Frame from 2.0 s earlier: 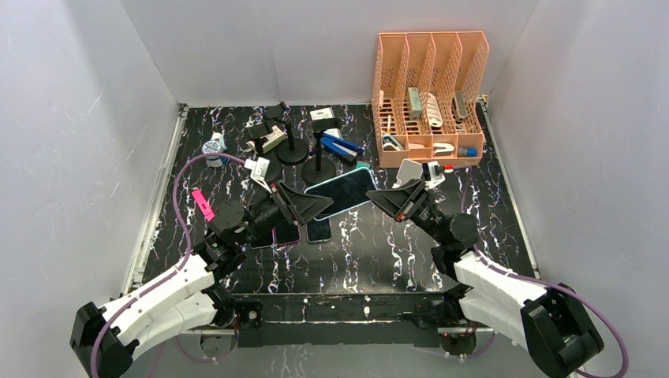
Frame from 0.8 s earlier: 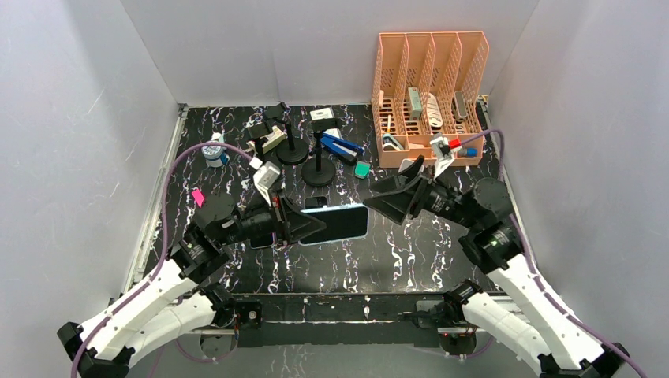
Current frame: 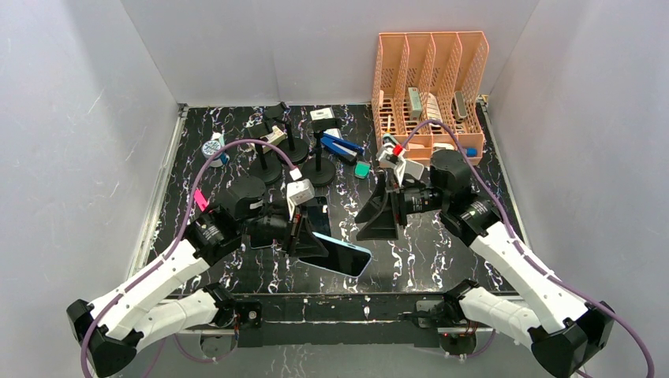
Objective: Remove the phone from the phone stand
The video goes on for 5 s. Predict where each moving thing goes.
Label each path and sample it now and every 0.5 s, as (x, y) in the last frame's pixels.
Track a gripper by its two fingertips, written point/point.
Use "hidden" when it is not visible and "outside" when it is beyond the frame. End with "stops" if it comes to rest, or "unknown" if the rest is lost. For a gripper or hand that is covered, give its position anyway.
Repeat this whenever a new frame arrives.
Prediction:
phone with light blue case: (336, 254) (337, 252) (339, 250) (343, 242) (349, 229) (356, 222) (357, 218) (352, 216) (344, 215) stops
robot's left gripper: (329, 250)/(329, 253) (332, 245)/(333, 248) (332, 245)/(333, 248) (332, 243)/(333, 251) (295, 198)/(313, 218) (260, 195)/(287, 204) stops
robot's right gripper: (356, 235)/(354, 220) (344, 251)/(343, 235) (340, 248)/(340, 240) (339, 248)/(339, 244) (349, 228)/(350, 225) (362, 217)/(364, 218) (359, 212)/(362, 213) (354, 211)/(357, 211) (347, 211)/(349, 212) stops

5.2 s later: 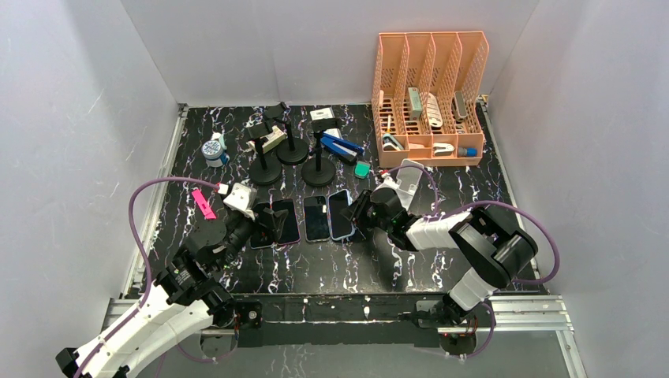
robot's right gripper: (342, 211)/(347, 213) (343, 216)/(351, 219) (343, 216)/(352, 219) (344, 216)/(355, 219) (347, 216)/(360, 219) (353, 225)/(361, 225) (355, 242)/(355, 242) (356, 236)/(357, 236) (371, 198)/(392, 199) (416, 182)/(437, 194) (419, 183)/(434, 194)

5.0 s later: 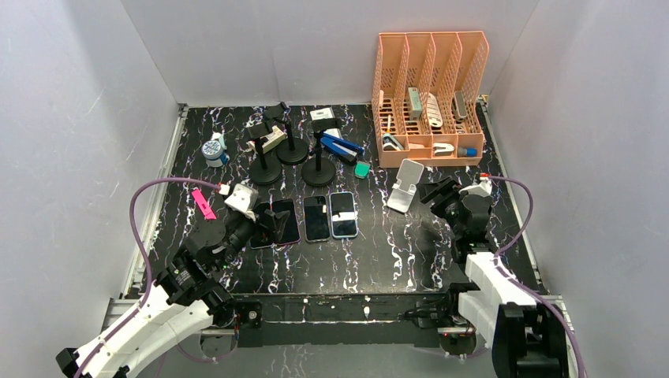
white folding phone stand: (405, 185) (405, 185) (401, 183) (396, 181) (382, 180) (375, 175) (375, 173) (376, 174) (375, 174) (374, 174) (369, 176)
robot's right gripper: (419, 183)/(434, 194) (413, 179)/(424, 186) (408, 177)/(413, 180) (403, 176)/(403, 176) (387, 175)/(387, 175) (380, 170)/(381, 170) (376, 172)/(380, 171) (380, 179)/(389, 179) (394, 189)/(396, 191) (392, 178)/(393, 179) (379, 174)/(380, 175)

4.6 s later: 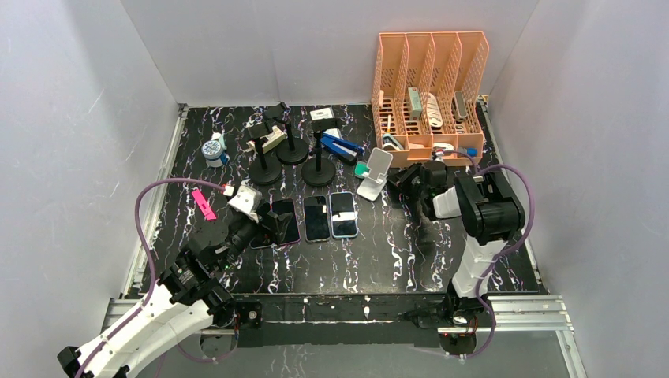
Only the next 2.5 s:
robot's left gripper: (267, 199)/(292, 212) (267, 199)/(292, 212) (267, 199)/(293, 212) (265, 198)/(291, 211) (252, 197)/(281, 201) (241, 198)/(270, 192)
robot's right gripper: (389, 177)/(390, 178) (376, 173)/(377, 174) (378, 173)/(380, 175) (389, 173)/(395, 176) (398, 172)/(411, 178) (407, 178)/(433, 191)

